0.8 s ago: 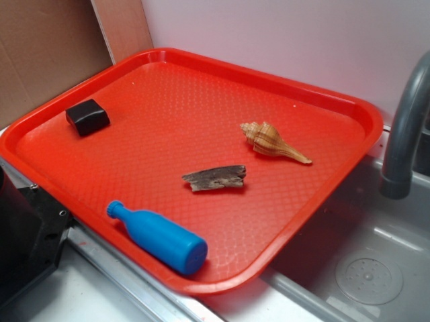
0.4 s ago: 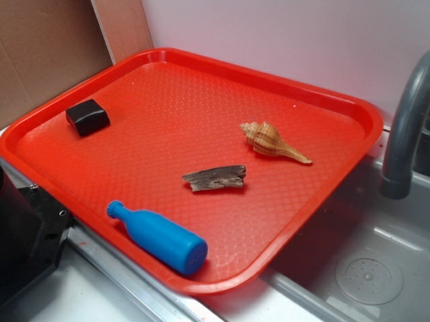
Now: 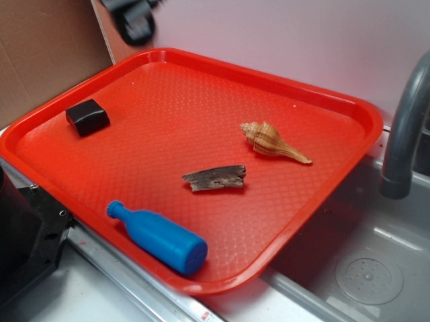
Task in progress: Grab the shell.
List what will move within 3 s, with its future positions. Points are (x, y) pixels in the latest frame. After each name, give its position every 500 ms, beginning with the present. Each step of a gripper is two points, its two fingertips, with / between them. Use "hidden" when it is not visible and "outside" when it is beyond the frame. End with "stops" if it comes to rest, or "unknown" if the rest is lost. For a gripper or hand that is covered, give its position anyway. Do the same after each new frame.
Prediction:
tan spiral seashell: (270, 141) (270, 141) (270, 141) (270, 141) (270, 141) (247, 130) (189, 79)
robot's right gripper: (121, 10)/(146, 36) (193, 52)/(207, 80) (214, 63)/(226, 91) (274, 97)/(275, 131) (275, 133)/(277, 165) (263, 138)/(267, 165) (200, 72)/(213, 98)

